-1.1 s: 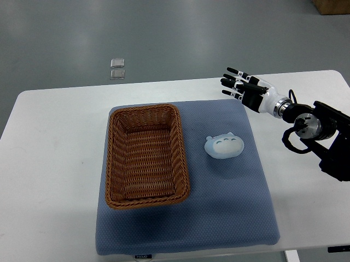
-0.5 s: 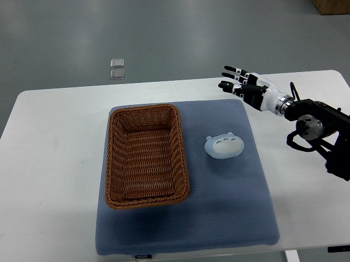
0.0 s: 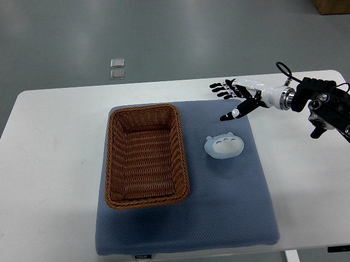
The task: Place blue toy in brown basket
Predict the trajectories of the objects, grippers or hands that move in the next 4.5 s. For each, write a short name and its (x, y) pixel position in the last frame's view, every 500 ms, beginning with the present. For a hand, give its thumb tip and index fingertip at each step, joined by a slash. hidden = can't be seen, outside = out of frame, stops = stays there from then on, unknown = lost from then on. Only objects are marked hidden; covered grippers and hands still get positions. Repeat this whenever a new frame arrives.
blue plush toy: (224, 146) (224, 146) (224, 146) (224, 146) (225, 146) (196, 122) (153, 127) (137, 150) (138, 168) (136, 171)
white and black robot hand: (221, 119)/(210, 86) (238, 142)/(214, 110) (233, 152)/(211, 119) (228, 156)/(211, 125) (225, 152)/(218, 126) (195, 127)/(191, 103) (153, 134)/(145, 109) (142, 150)/(126, 120) (162, 128)/(149, 96) (181, 92)/(181, 65)

